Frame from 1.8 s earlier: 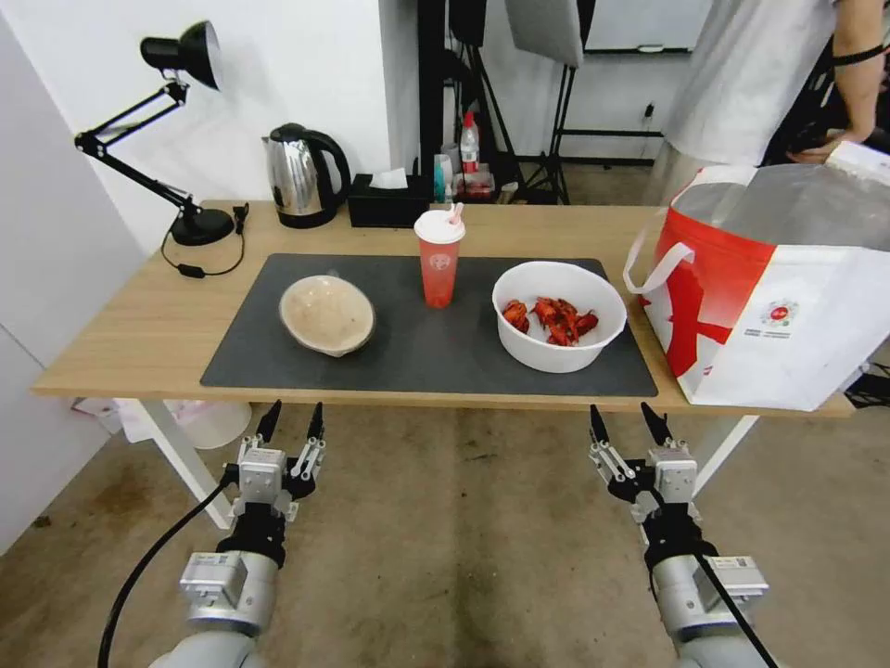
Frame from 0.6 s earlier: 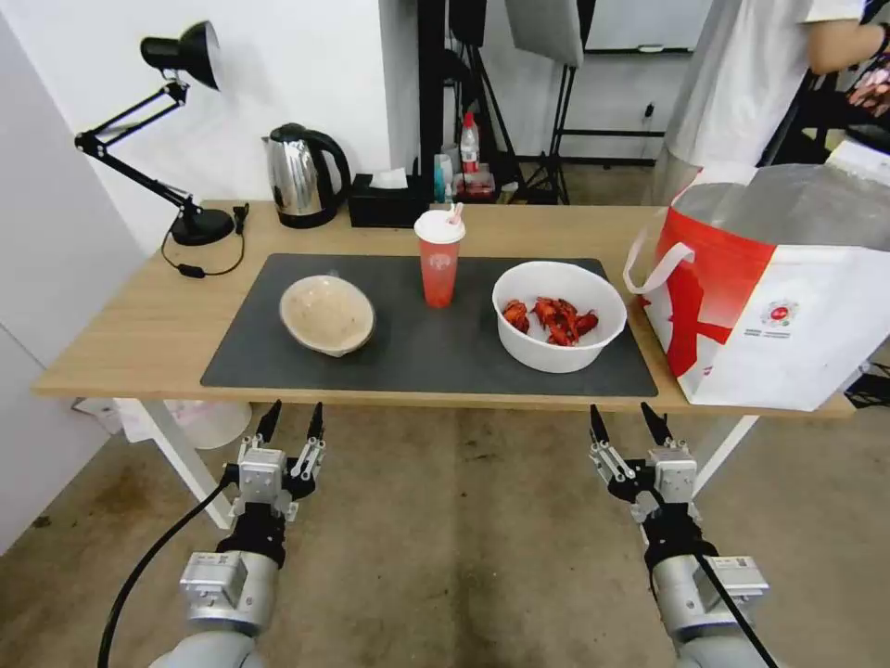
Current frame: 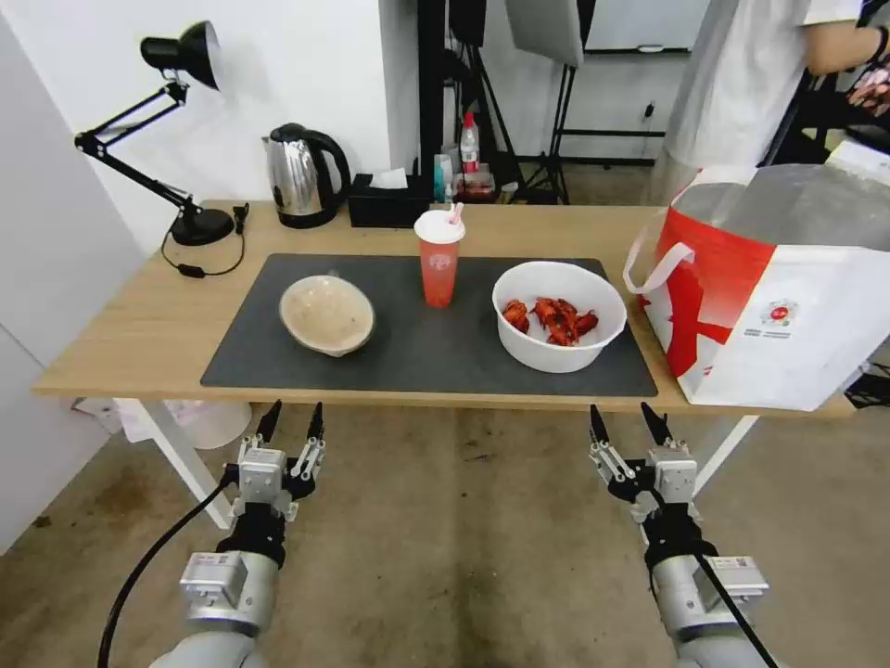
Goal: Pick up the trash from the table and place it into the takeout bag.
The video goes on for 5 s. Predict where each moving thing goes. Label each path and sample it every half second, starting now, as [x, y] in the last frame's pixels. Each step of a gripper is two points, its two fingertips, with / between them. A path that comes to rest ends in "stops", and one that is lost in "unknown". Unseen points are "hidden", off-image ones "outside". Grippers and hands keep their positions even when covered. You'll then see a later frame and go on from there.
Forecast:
robot's left gripper: [281, 405]/[319, 407] [281, 405]/[319, 407] [281, 405]/[319, 407] [263, 375]/[320, 377] [210, 309]/[303, 308] [190, 296]/[292, 293] [198, 301]/[297, 299] [214, 302]/[313, 304] [220, 306]/[318, 309] stops
robot's right gripper: [642, 406]/[593, 409] [642, 406]/[593, 409] [642, 406]/[593, 409] [660, 384]/[591, 388] [731, 292]/[628, 297] [711, 289]/[609, 299] [707, 289]/[606, 300] [679, 285]/[587, 296] [677, 287]/[598, 288] [686, 282]/[618, 273] [655, 285]/[593, 273]

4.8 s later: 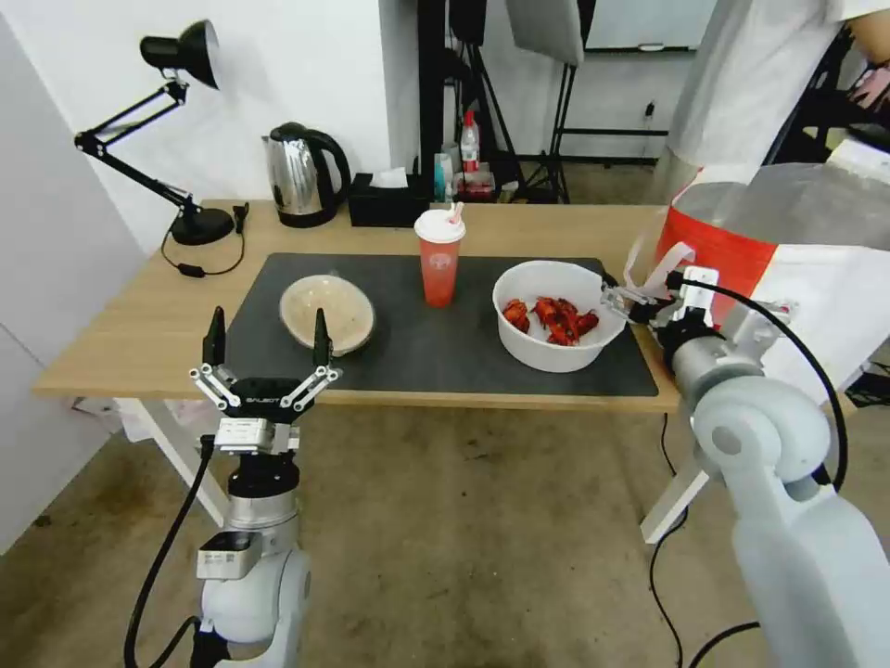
white bowl of crayfish: [559, 316] [559, 316] [559, 316] [559, 316] [560, 315] [560, 314] [559, 298] [553, 303] [551, 307] [549, 311] [546, 313]
robot's right gripper: [668, 285]/[604, 273] [640, 291]/[581, 280] [630, 302]/[575, 288] [631, 304]/[578, 290] [629, 309]/[576, 295] [628, 313]/[582, 302] [614, 316]/[598, 312] [617, 310]/[603, 307] [611, 299]/[610, 299] stops

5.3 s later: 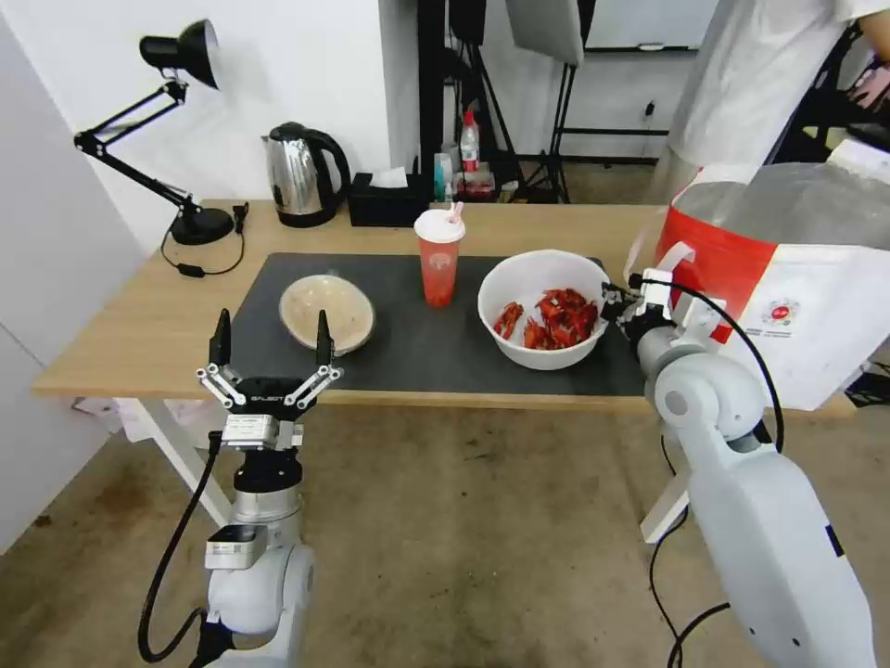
white bowl of crayfish: [545, 309] [548, 299] [541, 278] [564, 225] [586, 172] [609, 118] [681, 93] [758, 97] [795, 125] [815, 145] [818, 156]
robot's right gripper: [606, 283]/[606, 283] [606, 261]/[606, 261] [606, 236]/[606, 236] [615, 191]/[614, 190] [630, 133]/[630, 133] [706, 59]/[705, 59] [794, 30]/[794, 30] [878, 35]/[877, 35] outside outside outside

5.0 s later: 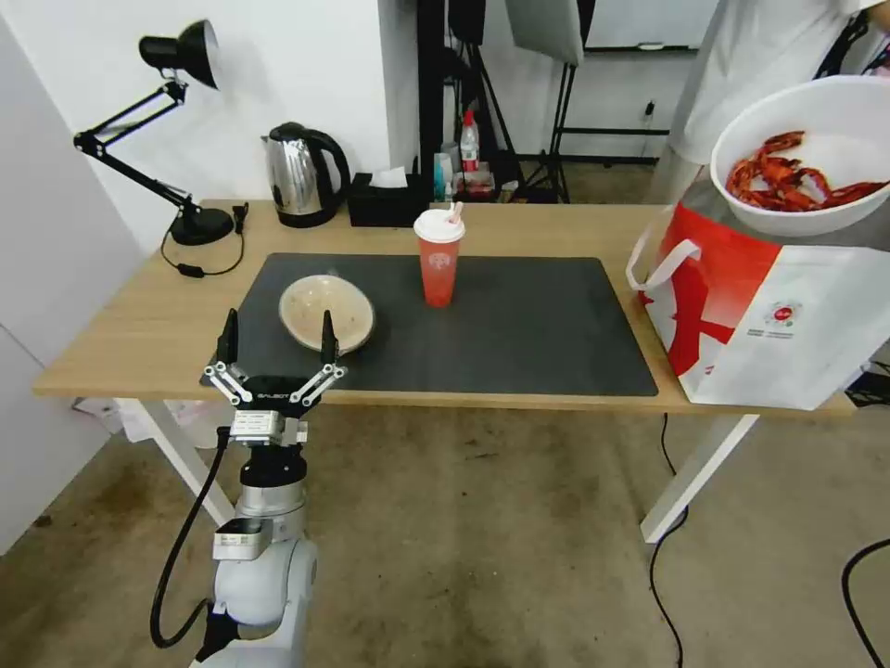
white bowl of crayfish: [818, 156] [807, 159] [808, 160] [805, 161] [773, 251] [764, 267] stops
robot's left gripper: [236, 312]/[326, 314] [233, 313]/[323, 314] [233, 312]/[323, 314] [230, 312]/[321, 313] [227, 310]/[318, 312] [227, 309]/[318, 310] [227, 309]/[318, 310] [220, 304]/[314, 306] stops
robot's right gripper: outside outside outside outside outside/[886, 110] outside/[869, 96] outside/[845, 3] outside/[725, 26] [669, 145]/[585, 185] [570, 257]/[506, 296] [510, 313]/[456, 349]

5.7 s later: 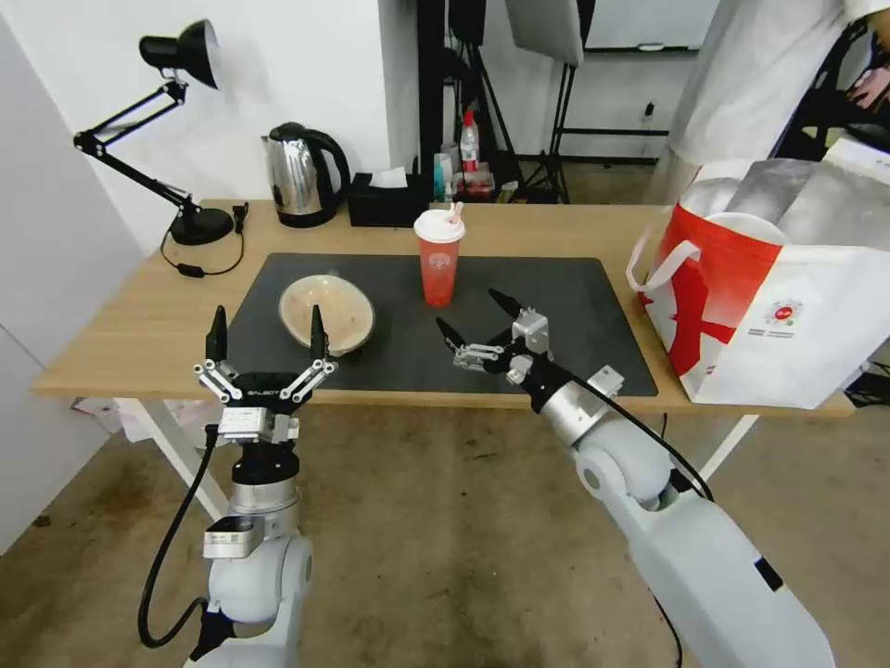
robot's right gripper: [489, 293]/[439, 320] [482, 288]/[433, 314] [489, 282]/[441, 307] [494, 280]/[446, 304] [496, 281]/[450, 303] [488, 276]/[442, 298] [481, 270]/[435, 292] [473, 264]/[427, 286] [466, 255]/[421, 278] [458, 255]/[414, 277] [458, 256]/[415, 277]

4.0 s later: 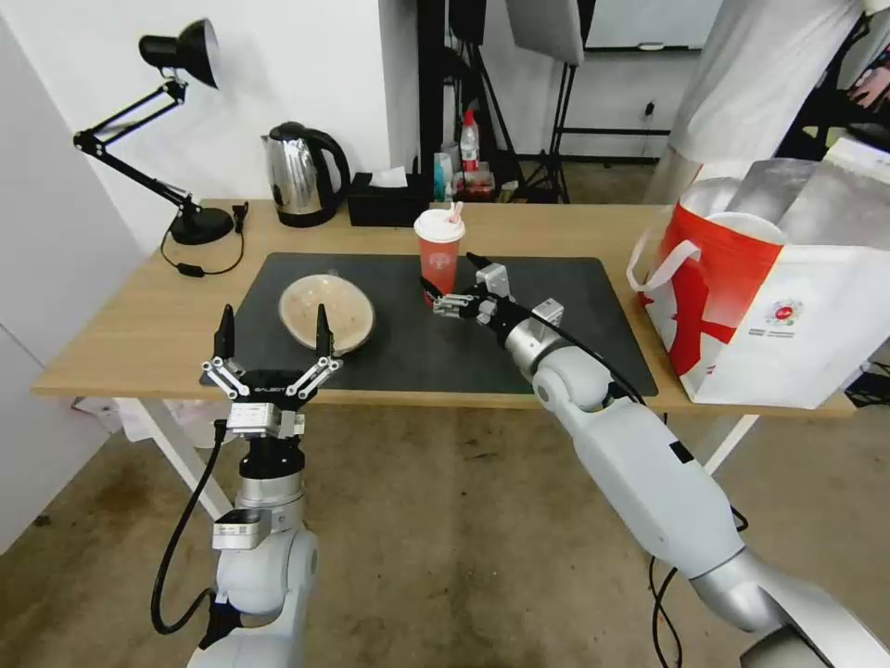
robot's right gripper: [466, 255]/[421, 278] [458, 255]/[414, 277] [458, 256]/[415, 277] [460, 254]/[416, 275] [463, 252]/[419, 273] [466, 249]/[421, 269] [463, 240]/[418, 260] [463, 238]/[418, 259] [463, 235]/[418, 256] [461, 218]/[414, 237] [460, 220]/[414, 240]

